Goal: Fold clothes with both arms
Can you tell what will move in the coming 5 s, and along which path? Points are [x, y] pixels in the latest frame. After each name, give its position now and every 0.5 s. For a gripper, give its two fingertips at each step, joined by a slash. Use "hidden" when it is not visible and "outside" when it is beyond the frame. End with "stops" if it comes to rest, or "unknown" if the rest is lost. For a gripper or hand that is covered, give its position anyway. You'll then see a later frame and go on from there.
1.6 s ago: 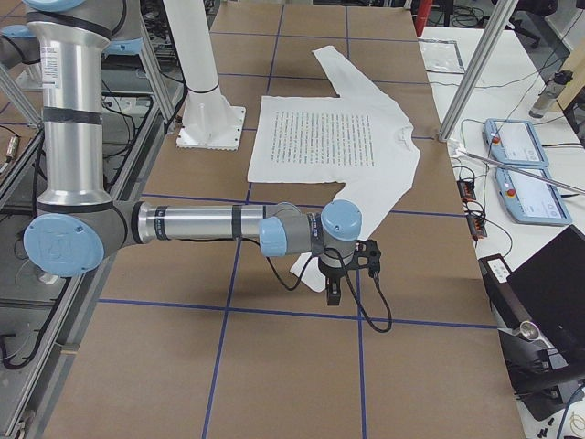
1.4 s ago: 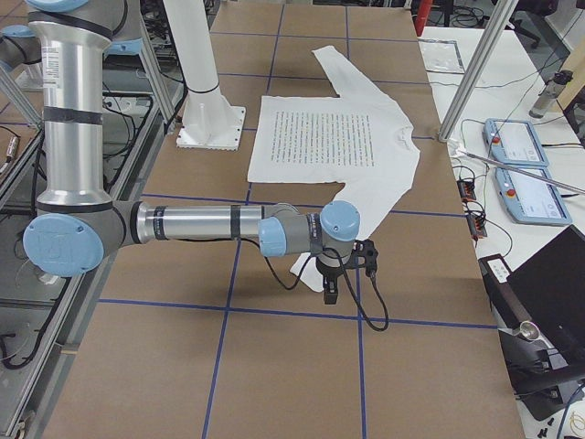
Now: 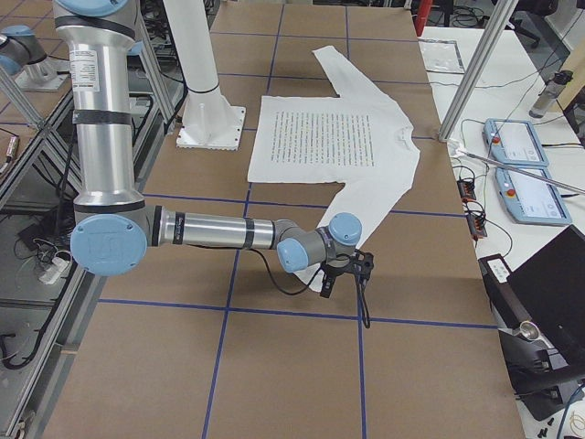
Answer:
white long-sleeved shirt: [341, 152] [341, 152] [341, 152] [341, 151] [342, 150] [341, 147] [340, 141] [337, 136] stops
robot's right gripper: [331, 270]/[325, 293] [325, 272]/[320, 295] [321, 277]/[317, 294] [318, 283]/[318, 283] [324, 263]/[324, 263] [345, 215]/[344, 216] [371, 144]/[371, 145] [369, 95]/[368, 95] [353, 82]/[353, 82] [349, 80]/[349, 80] [355, 77]/[354, 80]

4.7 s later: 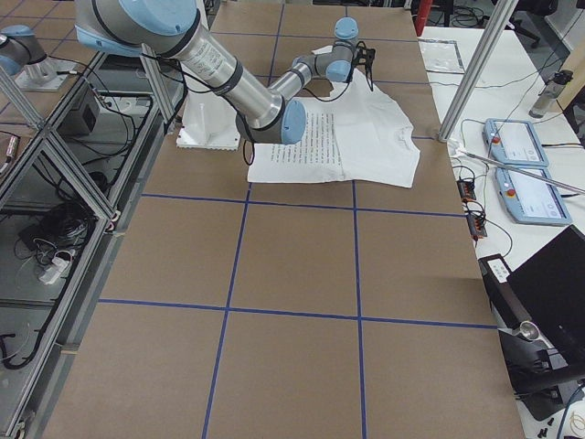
robot's left gripper: outside outside/[339, 3] [344, 11]/[338, 17] [345, 25]/[341, 31] [339, 35]/[336, 41] [333, 41]/[330, 46] [330, 45]/[327, 49] [329, 46]/[326, 50] [328, 49]/[328, 49] [331, 48]/[331, 48] [342, 52]/[342, 52]
robot's right gripper: [351, 81]/[351, 81] [356, 72]/[353, 80] [364, 69]/[357, 85] [371, 99]/[361, 117] [372, 128]/[363, 148] [372, 133]/[363, 153] [372, 133]/[363, 153] [372, 132]/[363, 152] [371, 133]/[362, 153] [370, 138]/[362, 159] [366, 168]/[362, 191]

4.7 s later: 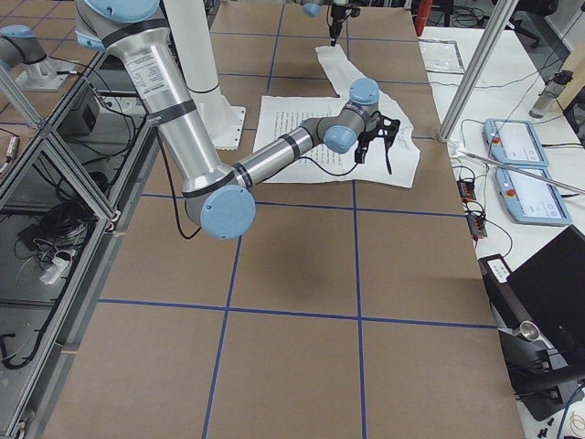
robot's left gripper: [335, 47]/[334, 47] [344, 60]/[344, 60] [350, 92]/[350, 92] [345, 132]/[345, 132] [341, 147]/[341, 147] [343, 150]/[343, 150] [343, 142]/[344, 143] [340, 110]/[341, 111] [330, 77]/[328, 80] stops
robot's right gripper: [369, 145]/[362, 166] [364, 182]/[361, 206] [360, 201]/[357, 225] [358, 204]/[354, 229] [355, 205]/[351, 230] [354, 206]/[350, 231] [350, 193]/[345, 218] [322, 165]/[312, 186] [283, 150]/[269, 167] [263, 160]/[248, 174] [257, 168]/[244, 180]

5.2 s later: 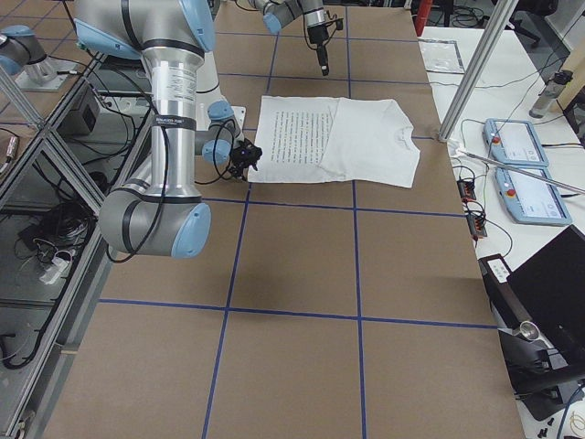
robot's left gripper: [327, 74]/[326, 77] [327, 73]/[326, 76] [327, 73]/[326, 76] [327, 73]/[326, 75] [327, 72]/[326, 74] [326, 71]/[325, 74] [305, 78]/[308, 81] [275, 88]/[279, 94] [263, 92]/[268, 99] stops
robot's right gripper: [256, 171]/[245, 181] [254, 173]/[245, 181] [252, 173]/[243, 181] [251, 175]/[243, 181] [250, 176]/[244, 182] [246, 178]/[246, 178] [246, 174]/[246, 174] stops

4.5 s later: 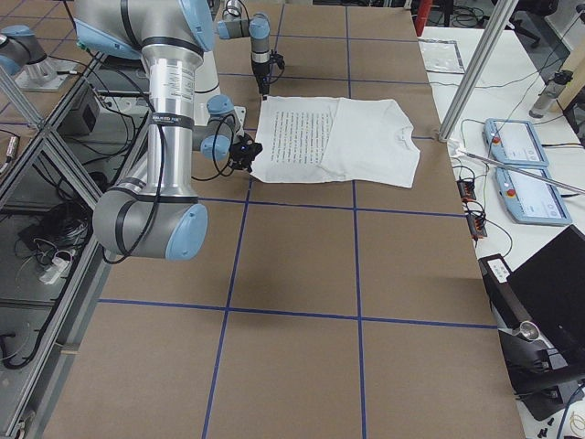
white long-sleeved shirt: [333, 141] [333, 141] [333, 141] [330, 139] [326, 137] [322, 135] [329, 136] [336, 137] [344, 138] [352, 139] [358, 139]
robot's left gripper: [262, 95]/[265, 101] [263, 95]/[265, 100] [263, 98]/[264, 99] [264, 94]/[264, 94] [261, 83]/[261, 83] [258, 77]/[258, 77] [262, 77]/[262, 77] [301, 75]/[301, 75] [337, 74]/[337, 75] [358, 83]/[358, 83] [370, 88]/[370, 88]
robot's right gripper: [250, 172]/[250, 172] [250, 173]/[250, 173] [250, 174]/[250, 174] [250, 171]/[250, 171] [242, 164]/[242, 164] [233, 159]/[233, 159] [244, 157]/[244, 157] [279, 152]/[279, 152] [326, 152]/[326, 152] [360, 163]/[360, 163] [383, 171]/[383, 171]

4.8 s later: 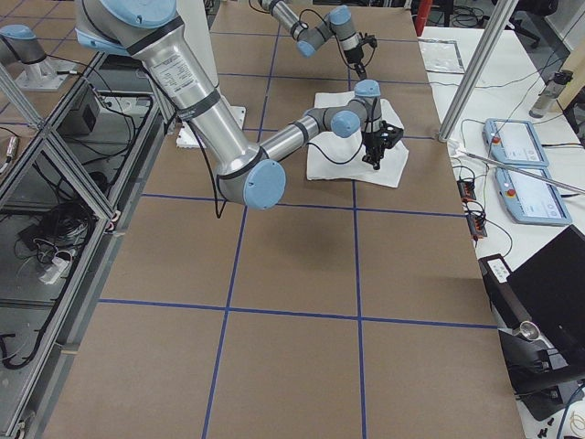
robot's left gripper: [366, 87]/[366, 87] [376, 89]/[376, 89] [383, 86]/[383, 86] [387, 89]/[387, 89] stops
robot's right gripper: [377, 170]/[377, 170] [387, 172]/[387, 172] [390, 174]/[390, 174] [390, 175]/[390, 175] [391, 174]/[390, 175] [396, 165]/[389, 172] [369, 158]/[358, 169] [339, 155]/[325, 167] [331, 162]/[317, 174] [328, 167]/[316, 176] [322, 173]/[321, 174]

